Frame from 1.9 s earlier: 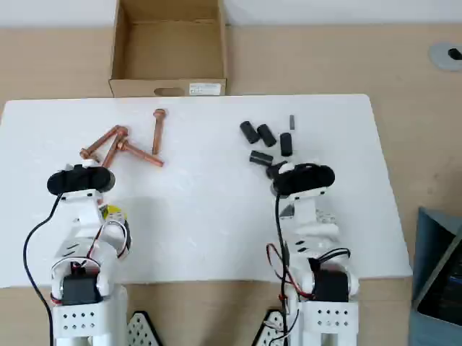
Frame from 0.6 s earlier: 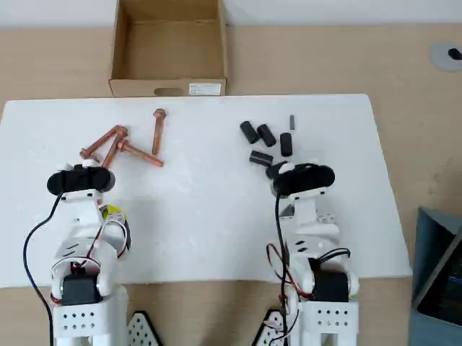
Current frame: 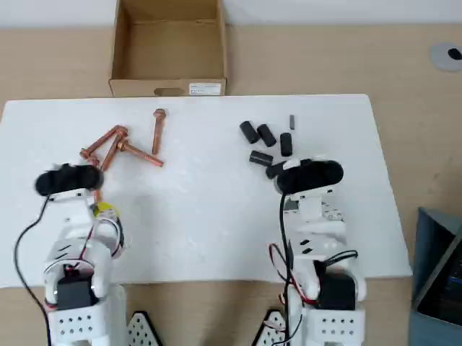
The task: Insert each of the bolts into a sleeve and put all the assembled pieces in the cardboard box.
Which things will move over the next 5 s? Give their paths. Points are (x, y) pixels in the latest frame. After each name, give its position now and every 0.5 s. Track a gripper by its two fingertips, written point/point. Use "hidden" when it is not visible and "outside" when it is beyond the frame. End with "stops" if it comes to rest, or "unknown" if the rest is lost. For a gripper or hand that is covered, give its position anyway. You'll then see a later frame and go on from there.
black sleeve: (287, 144) (287, 144) (287, 144) (287, 144) (287, 144) (287, 144) (288, 145) (289, 145) (293, 140) (303, 126) (332, 153)
left gripper: (95, 204)/(102, 203) (84, 205)/(91, 204) (88, 184)/(105, 180) (90, 180)/(113, 164) (91, 180)/(115, 161) (92, 180)/(115, 161) (92, 180)/(115, 161) (92, 180)/(115, 161) (92, 178)/(116, 158) (95, 174)/(118, 152) (136, 139)/(158, 128)
right gripper: (295, 197)/(302, 197) (307, 177)/(318, 177) (303, 142)/(321, 142) (296, 131)/(318, 132) (286, 138)/(309, 138) (279, 143)/(300, 141) (279, 144)/(298, 142) (282, 145)/(297, 144) (287, 140)/(300, 140) (297, 126)/(310, 126) (326, 151)/(339, 154)

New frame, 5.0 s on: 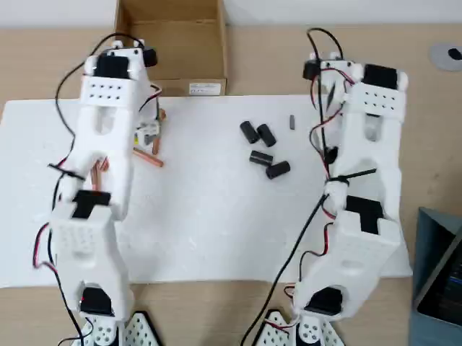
black sleeve: (332, 153) (342, 156) (342, 156) (344, 154) (350, 149) hidden hidden (331, 174) hidden (240, 187) (218, 204)
copper bolt: (158, 130) (158, 130) (158, 130) (158, 127) (157, 120) (151, 93) (135, 91) (122, 143) (117, 170) (129, 171) (156, 171)
left gripper: (136, 139)/(158, 128) (145, 124)/(167, 118) (150, 126)/(164, 124) (153, 124)/(162, 124) (152, 116)/(161, 116) (147, 86)/(156, 86) (132, 85)/(142, 85) (118, 151)/(128, 150) (116, 175)/(127, 173) (120, 166)/(132, 162) (146, 165)/(160, 160)
right gripper: (326, 151)/(339, 154) (336, 154)/(349, 159) (336, 154)/(349, 159) (338, 152)/(351, 156) (343, 147)/(357, 151) (348, 142)/(363, 146) (347, 156)/(363, 160) (327, 171)/(344, 172) (286, 180)/(302, 174) (243, 191)/(256, 181) (213, 211)/(226, 199)

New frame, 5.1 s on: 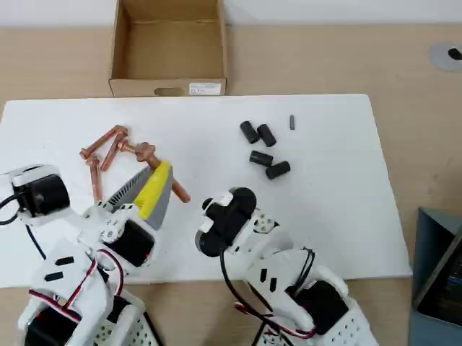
copper bolt: (162, 172) (177, 174) (185, 173) (193, 179) (205, 198) (211, 202) (213, 204) (214, 204) (245, 183) hidden hidden
left gripper: (152, 166)/(167, 161) (168, 167)/(180, 162) (175, 164)/(188, 161) (184, 173)/(197, 171) (197, 193)/(212, 194) (201, 194)/(214, 200) (201, 192)/(215, 201) (182, 177)/(202, 180) (110, 182)/(117, 180) (104, 193)/(111, 191) (99, 204)/(105, 202)
right gripper: (207, 215)/(220, 203) (208, 212)/(221, 200) (209, 210)/(222, 198) (209, 210)/(222, 198) (209, 210)/(222, 198) (209, 210)/(222, 198) (209, 210)/(222, 198) (209, 210)/(222, 198) (240, 190)/(253, 179) (225, 146)/(238, 137) (210, 103)/(223, 95)

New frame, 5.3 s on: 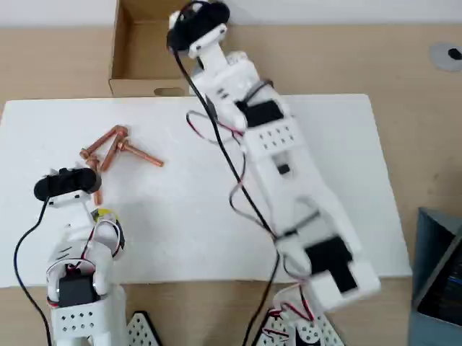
black sleeve: hidden (266, 135) hidden (266, 135) hidden (266, 135) (266, 135) hidden hidden (279, 129) (281, 128)
right gripper: (201, 76)/(214, 70) (195, 62)/(208, 55) (193, 61)/(208, 53) (198, 60)/(219, 49) (212, 67)/(234, 55) (231, 97)/(252, 87) (243, 126)/(264, 118) (241, 134)/(262, 126) (243, 135)/(259, 128) (243, 135)/(256, 129) (244, 127)/(256, 121)

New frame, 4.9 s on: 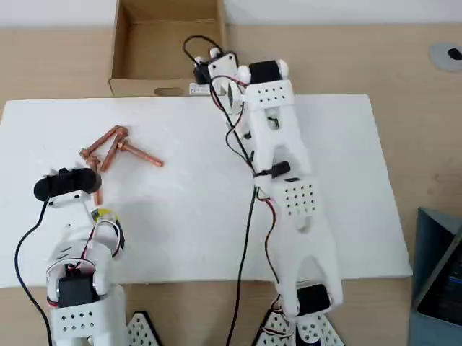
copper bolt: (95, 180) (95, 180) (95, 180) (95, 180) (95, 180) (95, 180) (95, 180) (91, 181) (88, 181) (91, 177) (104, 184)
left gripper: (95, 211)/(102, 209) (95, 211)/(102, 209) (89, 203)/(99, 200) (75, 185)/(92, 179) (68, 174)/(88, 163) (76, 178)/(96, 160) (80, 171)/(99, 157) (85, 171)/(95, 167) (83, 169)/(93, 167) (85, 162)/(95, 159) (97, 166)/(108, 163)
right gripper: (241, 131)/(253, 125) (264, 118)/(277, 113) (299, 134)/(314, 133) (321, 171)/(336, 172) (326, 188)/(341, 191) (324, 198)/(339, 202) (324, 198)/(339, 202) (324, 197)/(339, 201) (326, 195)/(341, 199) (329, 194)/(344, 197) (331, 200)/(346, 201)

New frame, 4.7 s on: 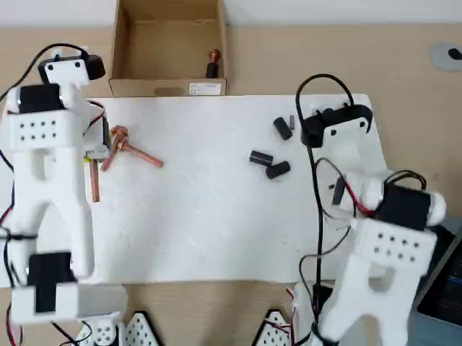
black sleeve: hidden hidden hidden hidden (217, 198) (215, 197) (213, 195) (211, 193) (209, 192) stops
copper bolt: (94, 174) (111, 190) (114, 187) (143, 179) (172, 171) (187, 171) (192, 176) (198, 182) (201, 185) (203, 188) (205, 190)
left gripper: (87, 158)/(98, 155) (103, 172)/(114, 168) (106, 175)/(118, 169) (131, 169)/(144, 163) (157, 162)/(171, 156) (170, 162)/(185, 157) (176, 166)/(191, 162) (181, 171)/(196, 168) (180, 175)/(201, 172) (174, 179)/(205, 176) (167, 178)/(201, 176)
right gripper: (331, 195)/(346, 197) (331, 204)/(346, 203) (307, 197)/(323, 194) (267, 200)/(281, 193) (227, 203)/(240, 193) (210, 204)/(222, 191) (208, 202)/(220, 189) (205, 200)/(218, 187) (203, 199)/(216, 185) stops

